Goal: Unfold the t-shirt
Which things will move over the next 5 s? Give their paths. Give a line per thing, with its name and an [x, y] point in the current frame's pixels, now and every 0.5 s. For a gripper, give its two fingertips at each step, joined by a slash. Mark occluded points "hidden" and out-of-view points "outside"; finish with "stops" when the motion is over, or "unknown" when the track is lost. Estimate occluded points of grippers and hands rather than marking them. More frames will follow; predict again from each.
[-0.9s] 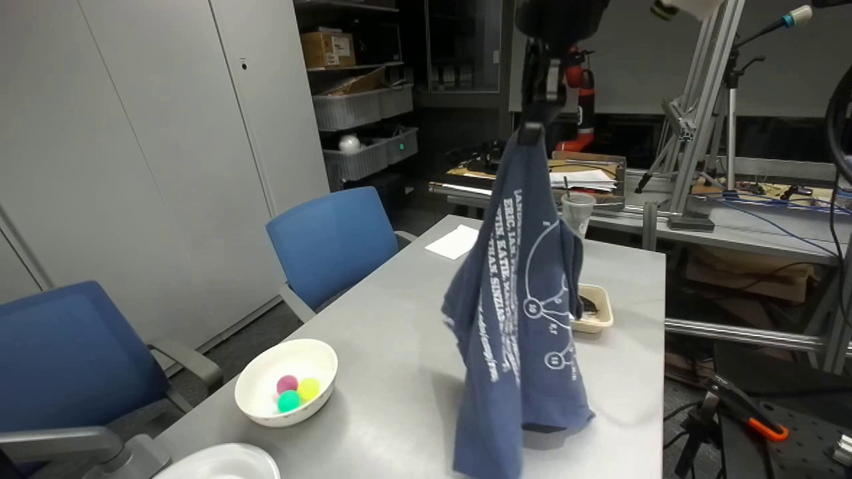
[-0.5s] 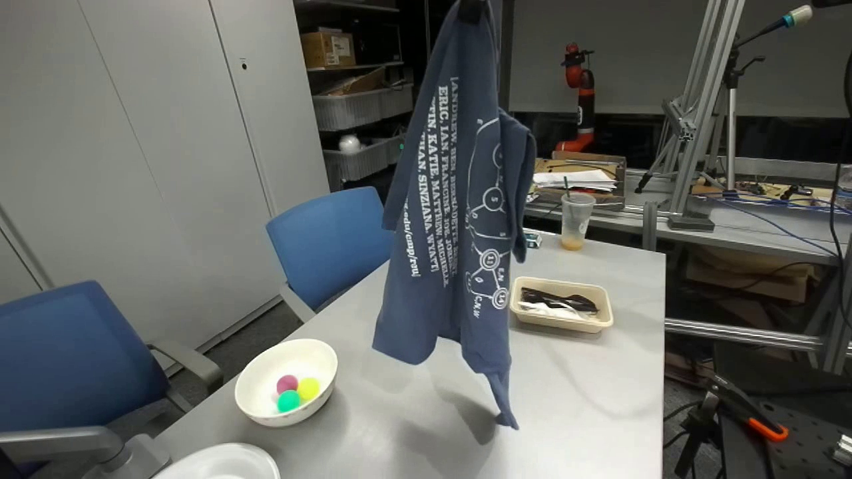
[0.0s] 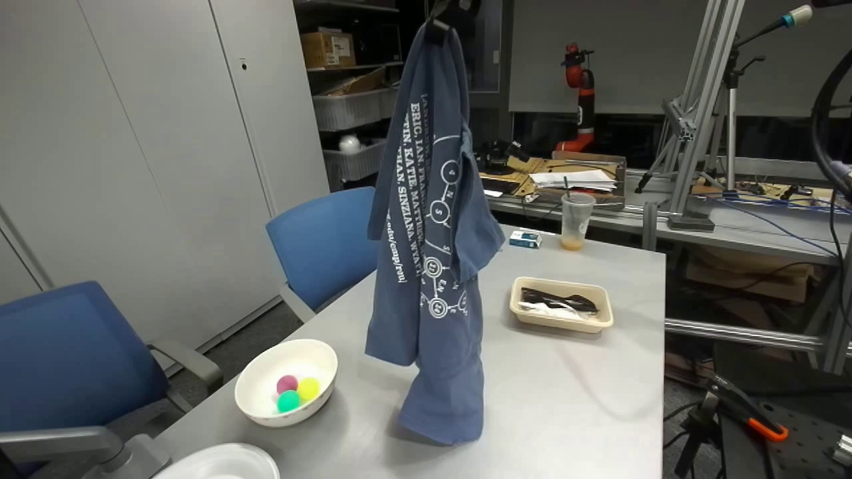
blue printed t-shirt: [434, 239] [438, 217] [429, 275] [431, 328] [442, 372] [453, 417] [457, 436] [460, 442] stops
gripper: [431, 32]/[431, 34] [427, 26]/[427, 27] [416, 71]/[415, 73] [446, 285]/[446, 287] [507, 440]/[508, 442] outside outside outside outside [502, 456]/outside [479, 336]/[490, 395]

